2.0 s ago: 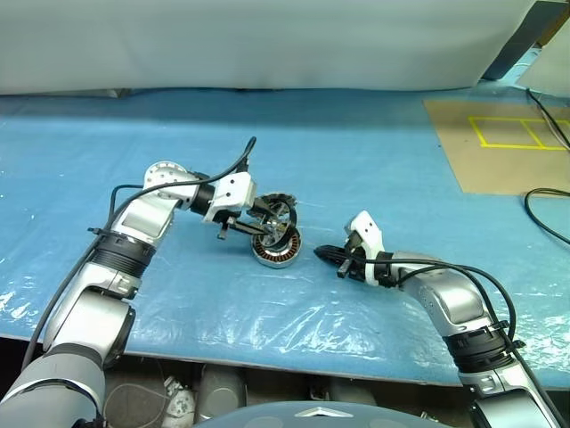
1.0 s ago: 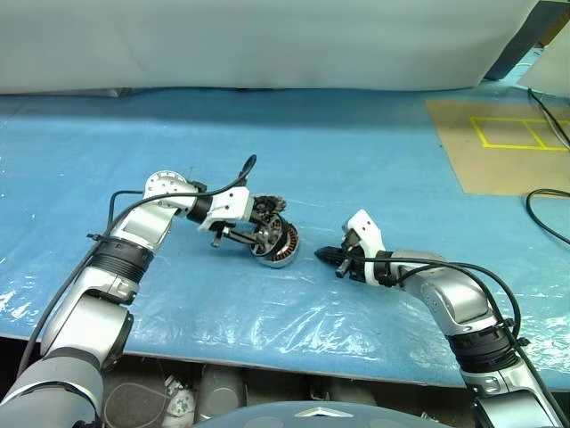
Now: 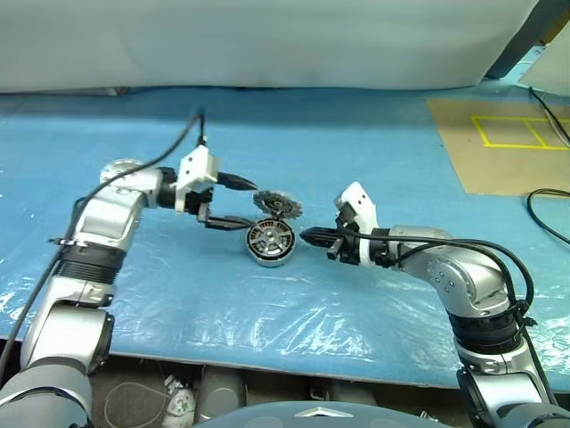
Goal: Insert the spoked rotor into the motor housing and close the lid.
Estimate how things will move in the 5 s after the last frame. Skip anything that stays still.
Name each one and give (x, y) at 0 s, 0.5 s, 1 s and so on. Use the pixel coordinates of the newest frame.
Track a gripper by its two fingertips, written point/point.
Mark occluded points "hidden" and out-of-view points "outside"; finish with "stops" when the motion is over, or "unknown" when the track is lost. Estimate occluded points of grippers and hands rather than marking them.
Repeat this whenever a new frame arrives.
round metal lid: (277, 204) (274, 205) (281, 202) (270, 203) (270, 205) (276, 206) (281, 205) (282, 213) (280, 234) (280, 237) (272, 239)
left gripper: (255, 224)/(258, 187) (135, 118)/(116, 94) (180, 252)/(166, 229) (219, 256)/(205, 232) (236, 232)/(223, 211) (241, 192)/(229, 179) (272, 172)/(267, 167) (305, 192)/(303, 188) (294, 233)/(294, 229) (293, 234)/(293, 229) (279, 205)/(277, 201)
right gripper: (299, 235)/(303, 232) (277, 243)/(280, 239) (279, 235)/(281, 232) (253, 235)/(255, 232) (258, 241)/(260, 237) (289, 253)/(293, 249) (305, 260)/(308, 256) (309, 265)/(313, 261) (310, 262)/(313, 258) (307, 251)/(310, 248) (286, 239)/(292, 228)

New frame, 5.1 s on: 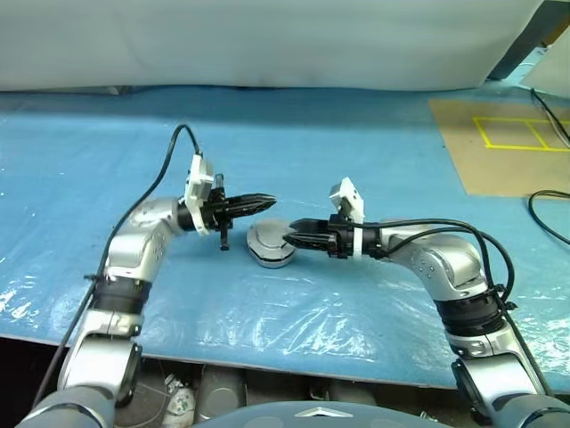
round motor housing: (272, 245) (270, 245) (267, 244) (267, 244) (270, 246) (272, 249) (275, 249) (282, 250) (287, 251) (282, 245) (279, 236)
round metal lid: (271, 239) (270, 238) (267, 238) (267, 238) (270, 241) (272, 243) (275, 244) (282, 246) (287, 246) (281, 239) (278, 230)
left gripper: (276, 201)/(274, 197) (256, 218)/(253, 214) (245, 226)/(243, 222) (243, 226)/(240, 222) (245, 228)/(242, 225) (251, 232)/(248, 228) (256, 233)/(253, 229) (270, 238)/(267, 235) (276, 240)/(272, 237) (278, 242)/(275, 239) (281, 241)/(278, 238)
right gripper: (282, 237)/(289, 225) (267, 240)/(278, 218) (258, 250)/(268, 220) (256, 249)/(264, 219) (261, 252)/(266, 223) (264, 254)/(268, 225) (267, 255)/(270, 226) (273, 257)/(275, 228) (279, 254)/(284, 228) (271, 246)/(280, 221) (267, 239)/(275, 213)

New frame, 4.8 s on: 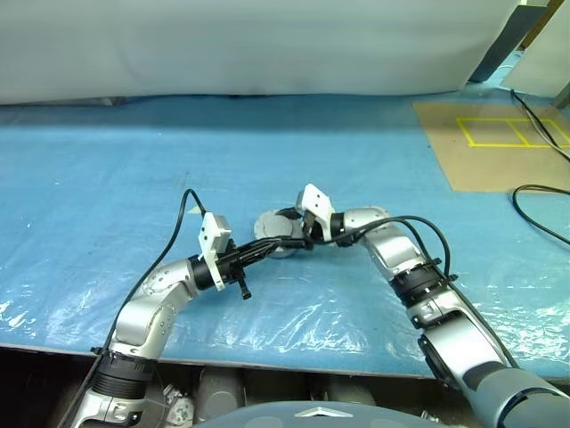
left gripper: (281, 242)/(278, 238) (281, 241)/(277, 238) (280, 241)/(276, 237) (272, 229)/(270, 226) (271, 226)/(268, 223) (270, 223)/(267, 219) (270, 225)/(268, 221) (271, 225)/(269, 222) (271, 225)/(268, 221) (267, 226)/(265, 222) (268, 207)/(265, 203)
right gripper: (267, 240)/(275, 213) (267, 239)/(276, 212) (267, 237)/(276, 210) (269, 237)/(279, 210) (270, 236)/(282, 209) (271, 235)/(285, 208) (279, 230)/(291, 216) (286, 229)/(294, 229) (292, 229)/(297, 236) (295, 228)/(300, 235) (288, 227)/(293, 235)

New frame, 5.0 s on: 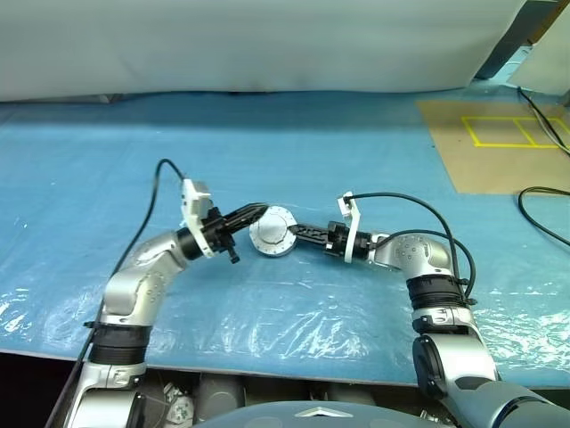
round motor housing: (273, 233) (251, 206) (249, 193) (246, 192) (246, 192) (247, 196) (243, 198) (252, 202) (214, 176) (178, 192) (171, 199)
round metal lid: (273, 230) (250, 202) (248, 191) (245, 189) (245, 190) (246, 193) (242, 195) (251, 200) (213, 174) (178, 189) (170, 194)
left gripper: (268, 207)/(265, 203) (216, 203)/(215, 210) (195, 192)/(202, 203) (223, 195)/(227, 214) (257, 188)/(255, 207) (257, 181)/(255, 199) (249, 179)/(248, 198) (258, 184)/(257, 202) (217, 157)/(219, 177) (182, 175)/(181, 193) (161, 185)/(152, 203)
right gripper: (288, 227)/(293, 235) (272, 196)/(277, 209) (269, 185)/(274, 198) (267, 183)/(272, 196) (266, 184)/(272, 198) (266, 187)/(272, 201) (263, 188)/(269, 202) (263, 184)/(269, 202) (266, 184)/(272, 201) (268, 194)/(273, 202) (268, 202)/(272, 208)

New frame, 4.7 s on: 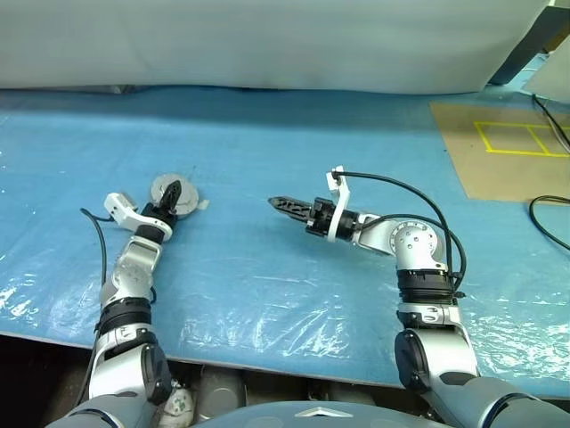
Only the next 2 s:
round motor housing: (174, 198) (169, 199) (164, 201) (159, 202) (158, 203)
round metal lid: (174, 194) (168, 194) (162, 195) (158, 197) (157, 198)
left gripper: (178, 180)/(175, 199) (149, 188)/(137, 205) (139, 194)/(119, 208) (203, 196)/(182, 196) (256, 200)/(234, 188)
right gripper: (268, 199)/(273, 204) (268, 205)/(272, 210) (269, 209)/(275, 212) (281, 208)/(295, 200) (289, 205)/(310, 190)

